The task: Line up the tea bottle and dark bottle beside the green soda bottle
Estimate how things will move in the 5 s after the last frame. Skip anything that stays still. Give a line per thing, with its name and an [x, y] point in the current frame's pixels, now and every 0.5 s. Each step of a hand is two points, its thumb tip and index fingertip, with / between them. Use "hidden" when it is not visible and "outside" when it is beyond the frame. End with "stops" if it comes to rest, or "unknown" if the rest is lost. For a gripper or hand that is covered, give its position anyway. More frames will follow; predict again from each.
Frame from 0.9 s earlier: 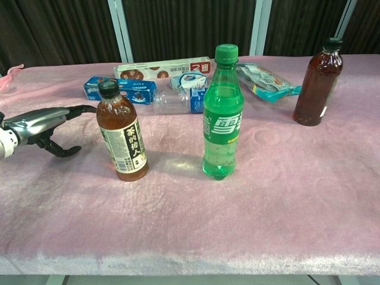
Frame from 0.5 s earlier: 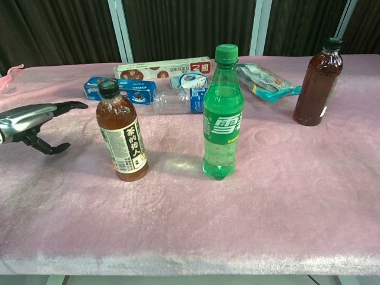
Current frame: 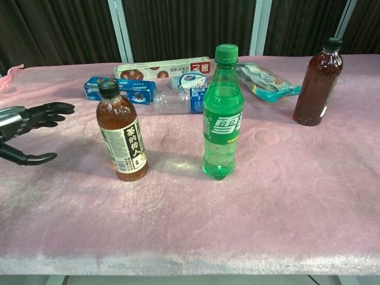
tea bottle with cream label: [122, 132] [122, 132] [122, 133] [124, 131] [138, 115] [169, 123] [178, 130] [177, 132] [176, 134] [183, 135] [183, 135]
left robot hand: [57, 155]/[75, 107] [99, 158]/[110, 107] [113, 150]/[120, 106] [126, 139]/[129, 104] [141, 125]/[139, 92] [175, 132]/[171, 99] [186, 139]/[182, 105] [184, 141]/[181, 106] [176, 142]/[173, 101] [157, 139]/[159, 84] outside

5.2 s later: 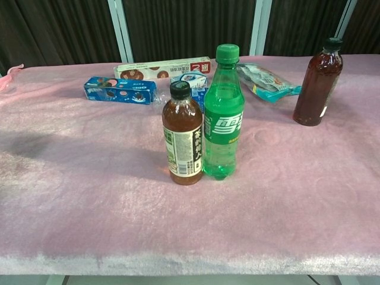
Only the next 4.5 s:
dark brown bottle: [318, 84] [311, 83] [320, 85] [321, 85] [303, 81] [291, 108] [279, 121] [274, 128] [273, 133] [271, 134]
right robot hand: outside [322, 75]/[328, 45] [312, 82]/[317, 58] [309, 76]/[315, 62] [290, 73]/[293, 61] [277, 103]/[276, 89] [265, 117]/[262, 103] [262, 125]/[254, 101] [265, 131]/[249, 92] outside

